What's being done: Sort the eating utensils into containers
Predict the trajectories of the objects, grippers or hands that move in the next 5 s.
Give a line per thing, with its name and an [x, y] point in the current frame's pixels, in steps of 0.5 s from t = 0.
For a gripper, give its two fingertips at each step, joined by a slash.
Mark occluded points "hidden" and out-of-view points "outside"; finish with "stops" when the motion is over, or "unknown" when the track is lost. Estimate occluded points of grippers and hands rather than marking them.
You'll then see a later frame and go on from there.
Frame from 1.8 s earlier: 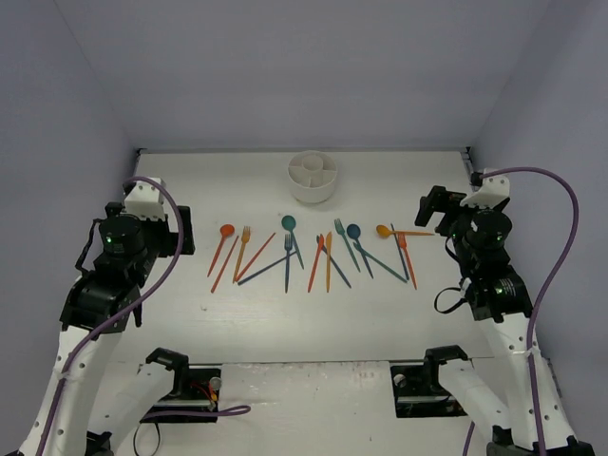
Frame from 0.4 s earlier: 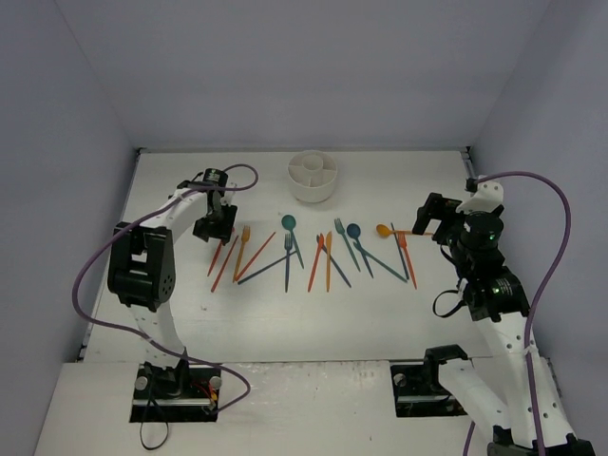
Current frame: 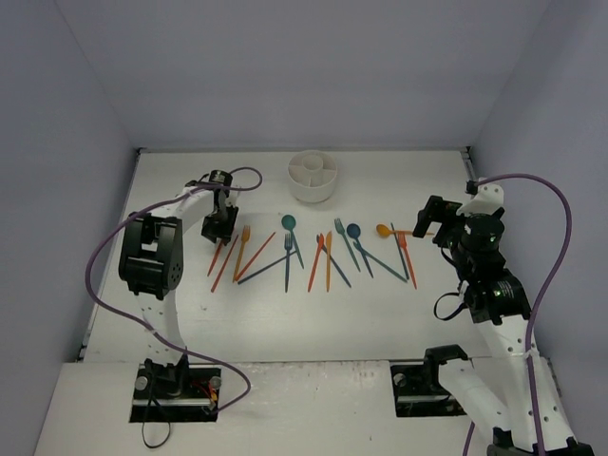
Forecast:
red-orange plastic spoon: [220, 246] [222, 241] [252, 176] [280, 142] [294, 145] [295, 153] [298, 163] [298, 167] hidden [290, 171] [290, 171]
robot's left gripper: [218, 243]/[225, 244] [224, 237]/[225, 237] [233, 175]/[233, 175] [284, 133]/[284, 133] [291, 136]/[292, 136] [293, 144]/[293, 144] [295, 156]/[296, 155] [294, 165]/[296, 164] [286, 173]/[296, 170] [275, 177]/[288, 174] [305, 239]/[315, 238]
robot's right gripper: [421, 212]/[458, 219] [420, 216]/[458, 222] [419, 217]/[456, 223] [413, 219]/[450, 223] [413, 219]/[451, 223] [413, 221]/[451, 225] stops

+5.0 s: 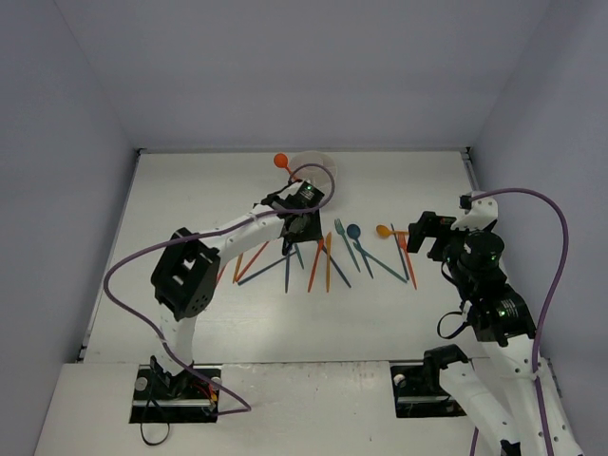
teal plastic spoon: [294, 237] [294, 237] [294, 237] [295, 237] [294, 235] [293, 219] [299, 177] [301, 146] [297, 152] [296, 157] hidden
robot's left gripper: [305, 240]/[315, 238] [300, 250]/[308, 248] [296, 248]/[303, 247] [294, 242]/[301, 240] [295, 237]/[295, 237] [292, 208]/[292, 208] [298, 138]/[298, 138] [300, 143]/[300, 143] [295, 145]/[295, 145] [292, 156]/[293, 156] [296, 162]/[298, 161]

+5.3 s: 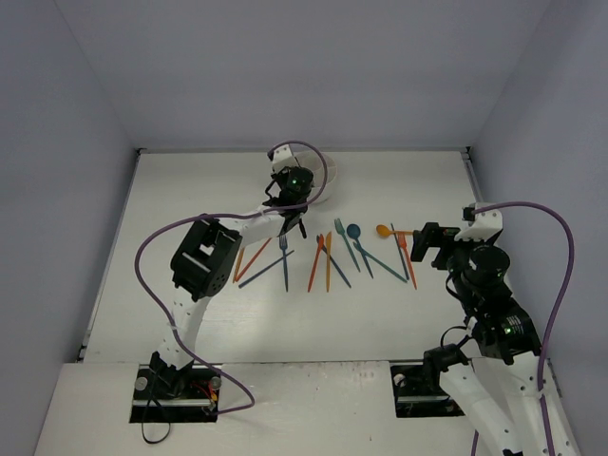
dark blue plastic spoon: [360, 246] [360, 246] [360, 246] [360, 246] [360, 246] [361, 245] [356, 228] [325, 172] [289, 147] [288, 151] [295, 159]
robot's left gripper: [294, 173]/[297, 172] [269, 157]/[293, 151] [210, 221]/[240, 220] [193, 248]/[223, 248] [196, 253]/[225, 254] [197, 253]/[226, 254] [196, 253]/[225, 254] [186, 249]/[216, 251] [172, 253]/[203, 253] stops
robot's right gripper: [415, 230]/[453, 232] [396, 221]/[432, 222] [368, 239]/[390, 239] [357, 242]/[368, 241] [357, 240]/[361, 240] [358, 240]/[359, 240] [358, 223]/[358, 223] [309, 138]/[309, 138] [277, 135]/[277, 135] [289, 140]/[289, 140] [290, 153]/[291, 153]

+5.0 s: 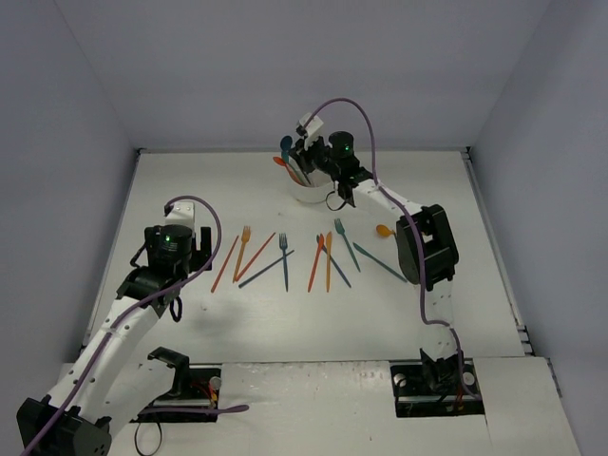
dark blue plastic spoon: [295, 159] [288, 171] stops
yellow-orange plastic spoon: [401, 232] [401, 232] [401, 232] [400, 232] [399, 232] [400, 230] [400, 220] [405, 220] [406, 219] [405, 211] [327, 157]
robot's left gripper: [168, 252]/[199, 251] [168, 251]/[199, 251] [170, 251]/[202, 251] [178, 252]/[209, 254] [180, 252]/[211, 254] [180, 254]/[211, 256] [180, 254]/[211, 256] [181, 254]/[211, 256] [181, 254]/[212, 257] [181, 254]/[212, 257] [177, 251]/[208, 253]
robot's right gripper: [290, 152]/[291, 152] [290, 166]/[294, 162] [335, 168]/[346, 161] [382, 219]/[395, 211] [389, 237]/[400, 227] [384, 229]/[394, 219] [391, 212]/[402, 206] [396, 220]/[405, 217] [398, 220]/[398, 219] [406, 209]/[407, 208] [324, 147]/[324, 146]

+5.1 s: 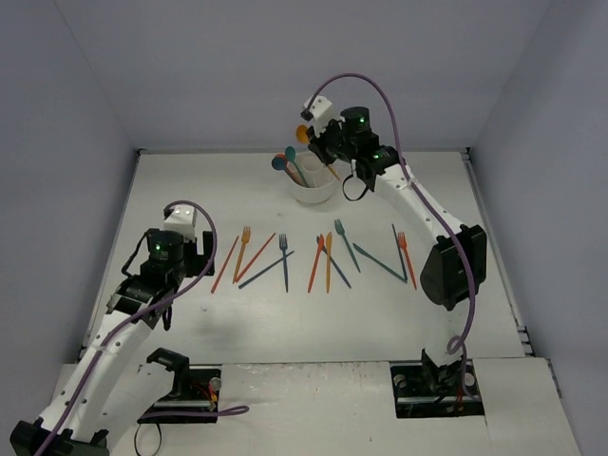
yellow-orange plastic spoon: [316, 150] [290, 143] [290, 157] [297, 156] [293, 164] [290, 172] stops
red-orange plastic fork: [407, 257] [407, 257] hidden [407, 258] [407, 258] [407, 259] [407, 257] [407, 257] [409, 258] [411, 251] [387, 176]
robot's right gripper: [311, 144]/[311, 144] [280, 145]/[280, 145] [288, 152]/[288, 152] [291, 154]/[291, 153] [293, 167]/[295, 165] [321, 163]/[332, 157] [402, 218]/[417, 219] [409, 250]/[418, 252] [407, 258]/[414, 260] [412, 249]/[412, 249] [385, 165]/[386, 165]

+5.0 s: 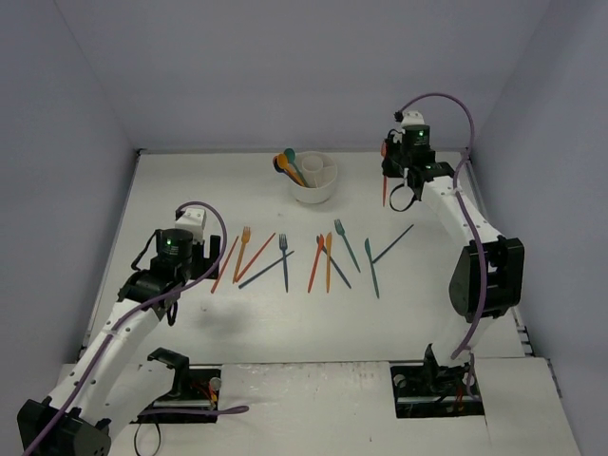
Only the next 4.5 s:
red-orange plastic fork: [385, 171] [344, 145] [331, 149] [330, 157] [333, 162] stops
teal plastic fork: [347, 242] [347, 242] [347, 242] [347, 242] [347, 242] [347, 242] [347, 242] [347, 242] [343, 210] [340, 150]
robot's right gripper: [385, 165]/[386, 165] [344, 129]/[344, 129] [327, 145]/[327, 145] [328, 155]/[331, 155] [335, 164]/[343, 165] [345, 203]/[353, 202] [342, 243]/[350, 241] [341, 240]/[346, 238] [340, 225]/[340, 225] [342, 143]/[342, 143]

